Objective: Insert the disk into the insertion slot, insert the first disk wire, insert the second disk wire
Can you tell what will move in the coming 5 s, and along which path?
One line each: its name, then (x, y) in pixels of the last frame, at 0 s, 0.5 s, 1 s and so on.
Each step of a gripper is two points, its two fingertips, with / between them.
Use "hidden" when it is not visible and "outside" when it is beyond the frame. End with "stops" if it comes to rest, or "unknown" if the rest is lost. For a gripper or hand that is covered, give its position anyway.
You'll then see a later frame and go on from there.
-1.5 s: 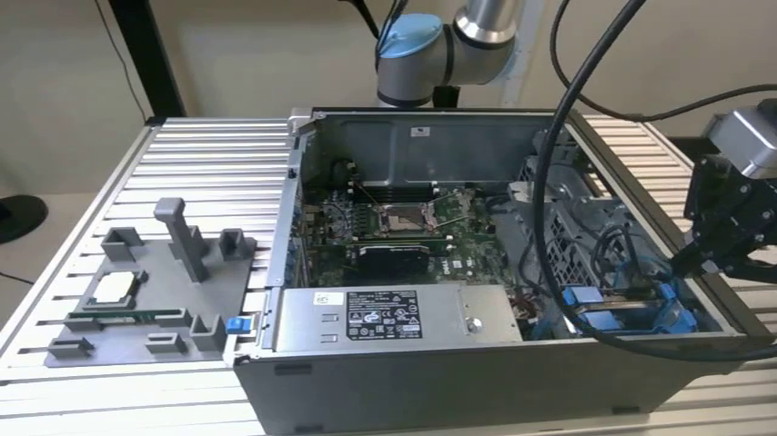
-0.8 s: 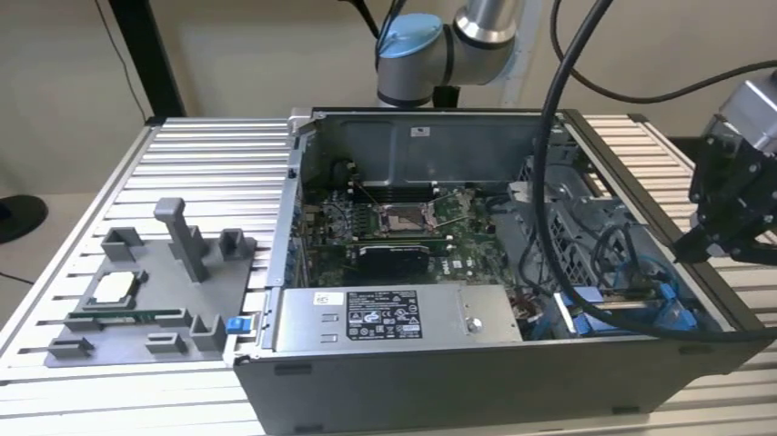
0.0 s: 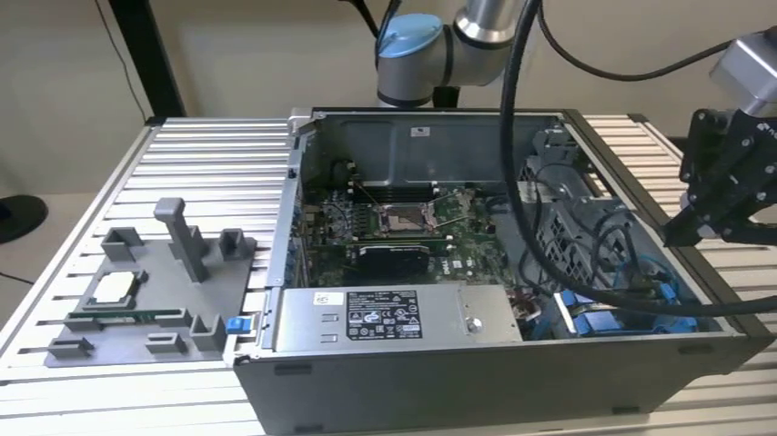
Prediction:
gripper: (678, 233)/(678, 233) (672, 225)/(672, 225) (660, 221)/(660, 221) (638, 223)/(638, 223) (615, 224)/(615, 224) (606, 227)/(606, 227) (608, 232)/(608, 232) (612, 239)/(612, 239) (624, 245)/(624, 245) (639, 251)/(639, 251) (653, 254)/(653, 254)

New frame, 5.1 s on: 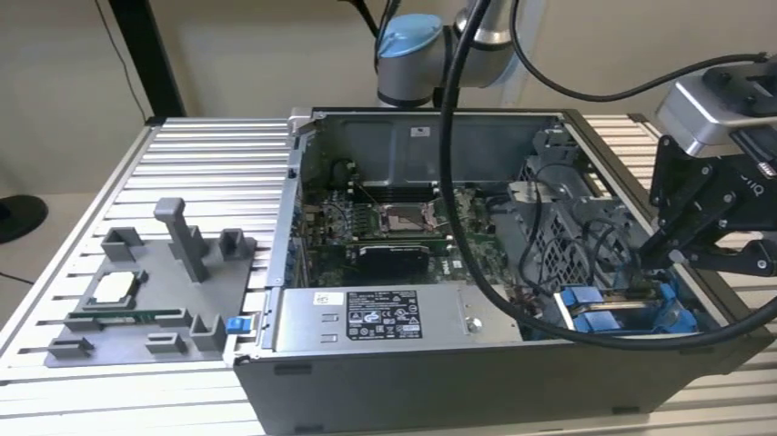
gripper: (654, 255)/(654, 255) (655, 255)/(655, 255) (655, 255)/(655, 255) (654, 256)/(654, 256) (651, 260)/(651, 260) (648, 264)/(648, 264) (648, 265)/(648, 265) (647, 265)/(647, 265) (646, 266)/(646, 266) (641, 269)/(641, 269) (635, 272)/(635, 272)

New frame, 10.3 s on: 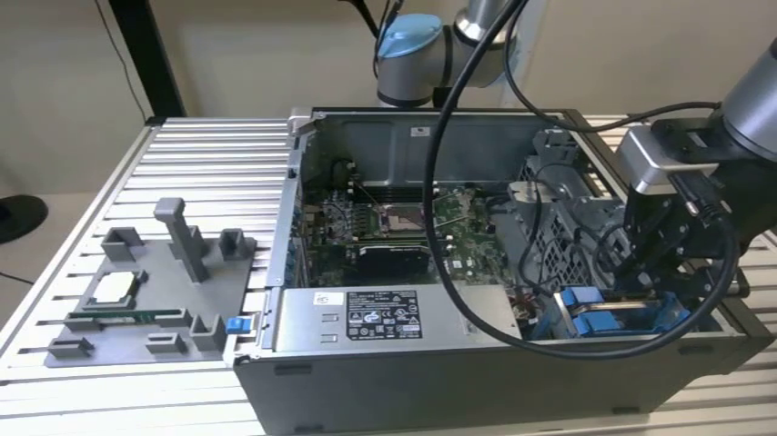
gripper: (629, 276)/(629, 276) (629, 277)/(629, 277) (629, 277)/(629, 277) (629, 277)/(629, 277) (629, 278)/(629, 278) (628, 279)/(628, 279) (624, 283)/(624, 283) (623, 286)/(623, 286) (619, 271)/(632, 297) (612, 242)/(651, 318) (622, 228)/(664, 305)

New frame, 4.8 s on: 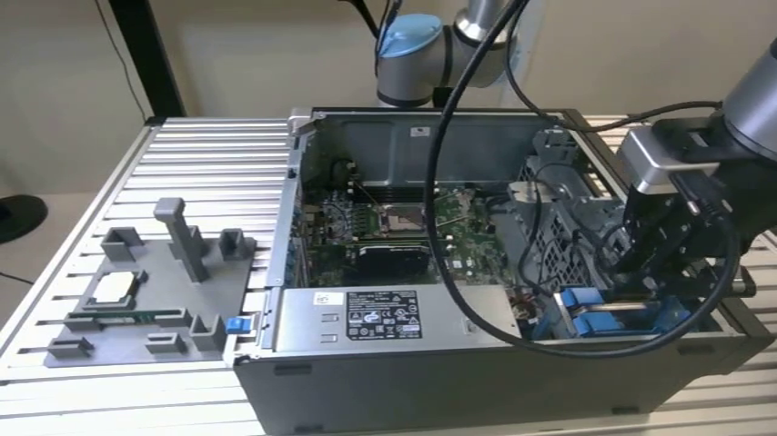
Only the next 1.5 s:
gripper: (618, 234)/(659, 310) (628, 218)/(672, 296) (638, 201)/(686, 280) (650, 183)/(702, 263)

